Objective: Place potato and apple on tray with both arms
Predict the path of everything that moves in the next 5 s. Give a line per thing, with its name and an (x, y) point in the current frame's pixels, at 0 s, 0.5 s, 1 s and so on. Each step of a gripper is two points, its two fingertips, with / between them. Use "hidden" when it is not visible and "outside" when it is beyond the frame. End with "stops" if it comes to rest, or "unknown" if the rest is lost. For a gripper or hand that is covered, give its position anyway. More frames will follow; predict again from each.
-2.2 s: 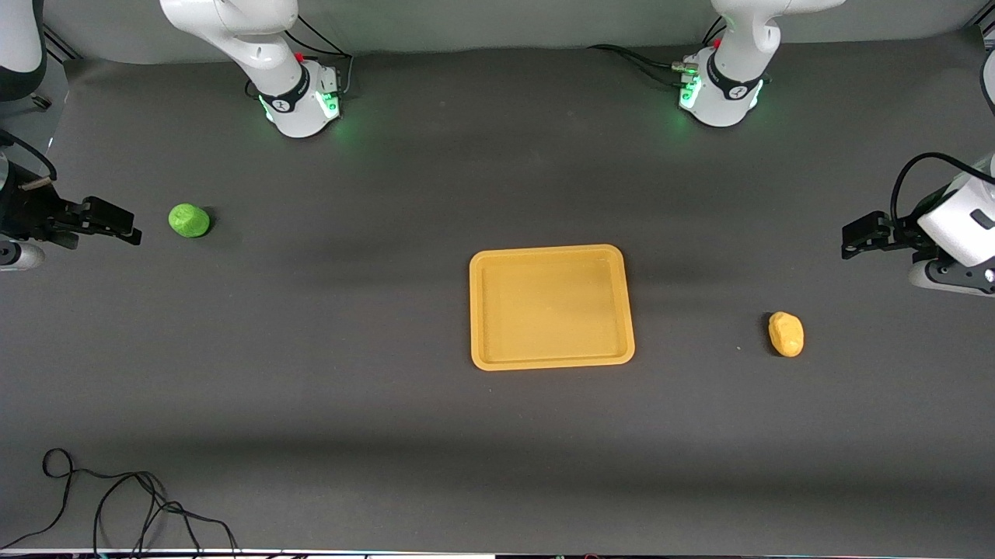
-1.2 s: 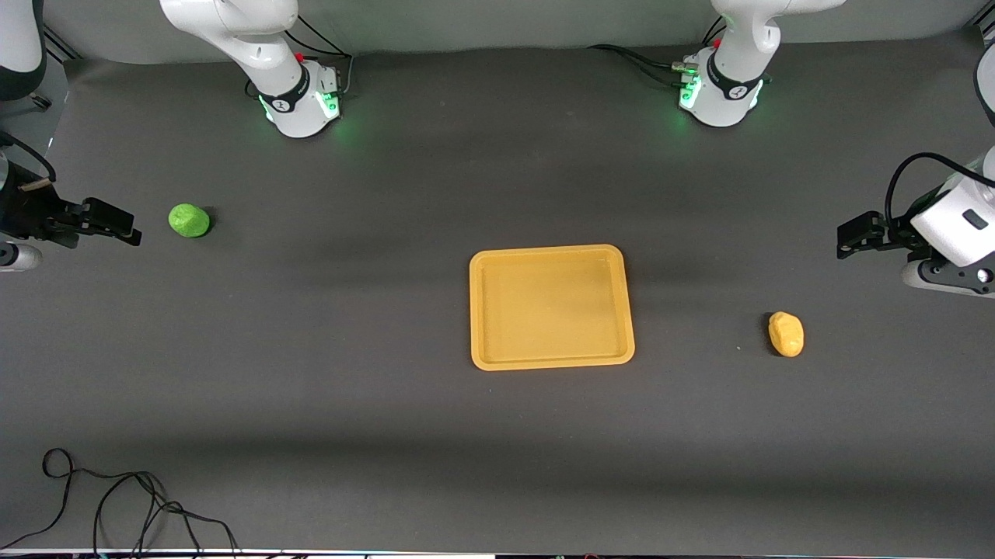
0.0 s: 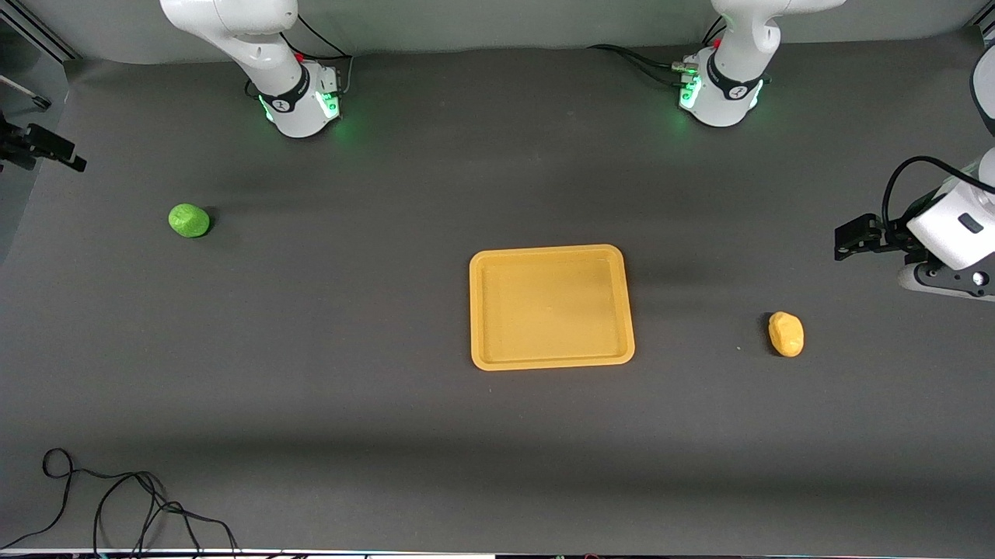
green apple: (190, 220) (190, 220) (190, 220) (190, 220) (190, 220) (188, 220) (179, 222) (123, 238) (68, 254) (97, 275) (143, 297)
yellow potato: (787, 334) (787, 334) (787, 334) (787, 334) (787, 334) (753, 336) (693, 339) hidden hidden hidden (605, 300)
robot's left gripper: (840, 254)/(905, 263) (839, 256)/(903, 264) (824, 272)/(885, 279) (780, 313)/(826, 317) (772, 324)/(815, 327) (777, 339)/(803, 340) (667, 331)/(695, 330) (592, 300)/(617, 299) (590, 300)/(620, 299) (593, 308)/(628, 306) (689, 322)/(740, 319)
robot's right gripper: (36, 165)/(83, 167) (49, 152)/(97, 152) (98, 188)/(139, 189) (132, 215)/(169, 218) (153, 222)/(188, 222) (161, 220)/(196, 221) (170, 221)/(194, 222) (139, 250)/(166, 247) (49, 263)/(85, 256) (38, 274)/(79, 265) (126, 305)/(167, 298)

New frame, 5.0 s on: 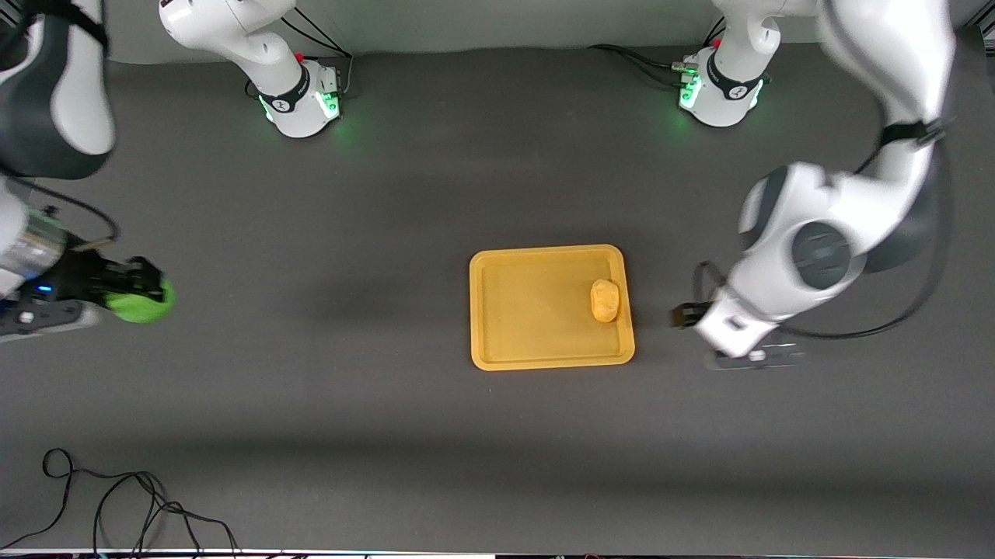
green apple: (140, 297) (301, 297) (478, 259) hidden hidden hidden (541, 306) stops
robot's left gripper: (686, 323)/(737, 319) (779, 275)/(841, 280) (820, 275)/(883, 279) (866, 265)/(932, 273) (861, 244)/(926, 255) stops
robot's right gripper: (123, 305)/(164, 298) (266, 311)/(306, 309) (479, 253)/(515, 256) (526, 276)/(557, 278) (525, 307)/(553, 309) (524, 306)/(559, 308) (521, 287)/(568, 290) (429, 248)/(485, 256) (269, 240)/(327, 246) (160, 233)/(218, 233) (78, 242)/(137, 240)

